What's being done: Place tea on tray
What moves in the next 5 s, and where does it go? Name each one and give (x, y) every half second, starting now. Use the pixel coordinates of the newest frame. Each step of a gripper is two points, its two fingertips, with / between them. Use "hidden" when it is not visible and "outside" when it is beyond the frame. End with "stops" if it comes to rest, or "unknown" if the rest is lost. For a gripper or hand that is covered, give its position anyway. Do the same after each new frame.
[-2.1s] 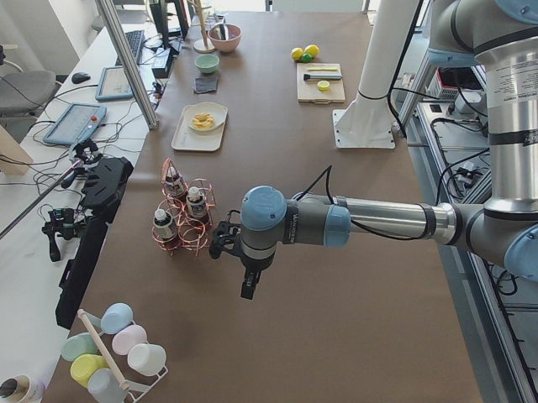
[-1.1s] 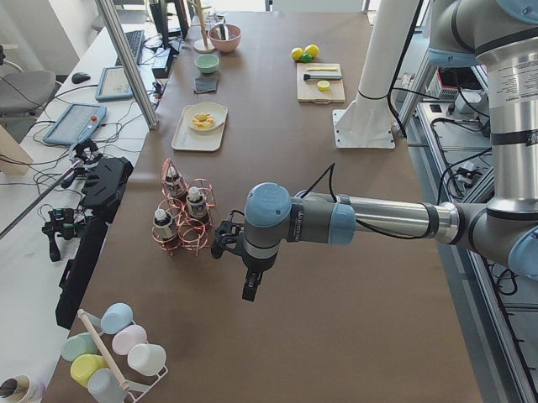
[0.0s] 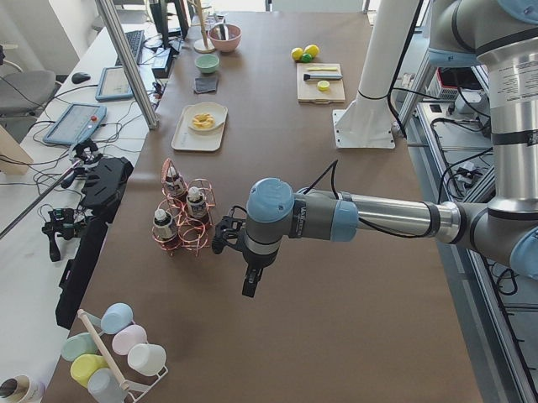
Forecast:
tea bottle with white cap: (198, 207) (198, 207) (198, 207) (198, 207) (198, 207) (198, 207) (198, 207) (198, 207) (197, 207) (195, 199) (192, 191)
robot's left gripper: (250, 292)/(260, 262) (250, 290)/(260, 260) (248, 285)/(259, 256) (232, 247)/(243, 221) (217, 222)/(228, 198) (203, 201)/(214, 179) (196, 198)/(206, 180) (190, 199)/(200, 181) (190, 200)/(199, 186) (191, 199)/(197, 190) (190, 189)/(194, 182)

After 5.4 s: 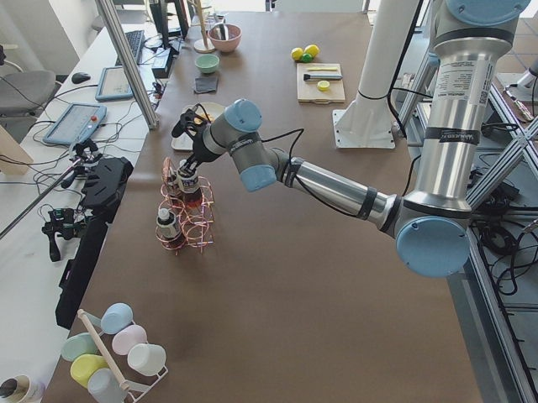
tea bottle with white cap: (189, 184) (195, 173) (203, 161) (227, 140) (252, 118) (266, 109) (268, 113) stops
robot's left gripper: (183, 172)/(188, 165) (180, 158)/(185, 150) (203, 137)/(207, 130) (235, 103)/(238, 97) (262, 92)/(263, 87) (265, 96)/(266, 91) (267, 98)/(268, 93) (267, 98)/(270, 87) (258, 100)/(262, 87) (237, 124)/(243, 108) (219, 154)/(227, 135)
robot's right gripper: (271, 9)/(266, 4) (272, 11)/(266, 5) (272, 12)/(266, 6) (272, 13)/(266, 7) (272, 14)/(267, 8) (272, 14)/(267, 9) (268, 15)/(263, 10) (251, 28)/(247, 22) (245, 49)/(244, 43) (257, 74)/(258, 68) (264, 87)/(266, 79)

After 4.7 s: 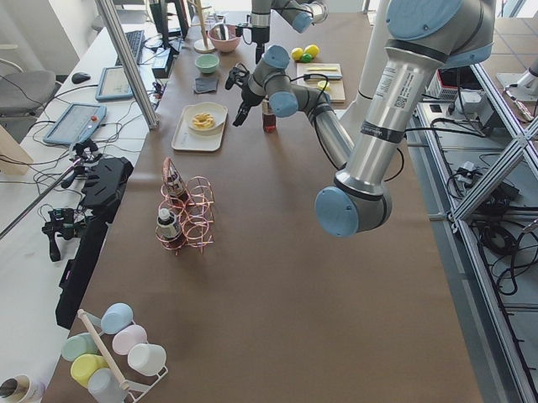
tea bottle with white cap: (269, 113) (269, 113) (269, 112) (269, 110) (249, 114) (225, 118) (201, 123) (197, 124) stops
robot's left gripper: (229, 134)/(236, 117) (218, 160)/(227, 141) (221, 171)/(230, 151) (223, 178)/(232, 158) (228, 195)/(236, 173) (241, 232)/(250, 207) (244, 240)/(253, 214) (241, 241)/(251, 215) (240, 242)/(249, 216) (240, 242)/(249, 216) (241, 247)/(249, 221)
robot's right gripper: (260, 79)/(261, 72) (267, 90)/(268, 82) (269, 97)/(270, 89) (268, 94)/(269, 90) (258, 88)/(259, 85) (225, 93)/(226, 89) (197, 105)/(200, 101) (191, 108)/(194, 104) (188, 107)/(194, 100) (183, 68)/(191, 59) (201, 36)/(205, 28)

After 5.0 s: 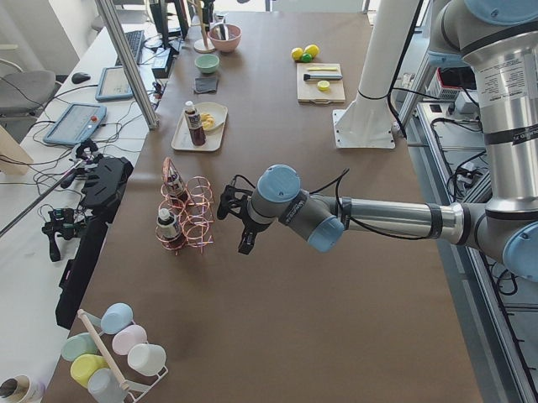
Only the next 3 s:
robot's left gripper: (241, 248)/(250, 221) (242, 249)/(249, 222) (243, 278)/(253, 250) (242, 302)/(251, 272) (251, 308)/(259, 278) (247, 300)/(256, 271) (247, 301)/(257, 272)
robot's right gripper: (204, 35)/(207, 26) (227, 20)/(226, 12) (245, 12)/(242, 4) (261, 12)/(257, 5) (266, 12)/(263, 5) stops

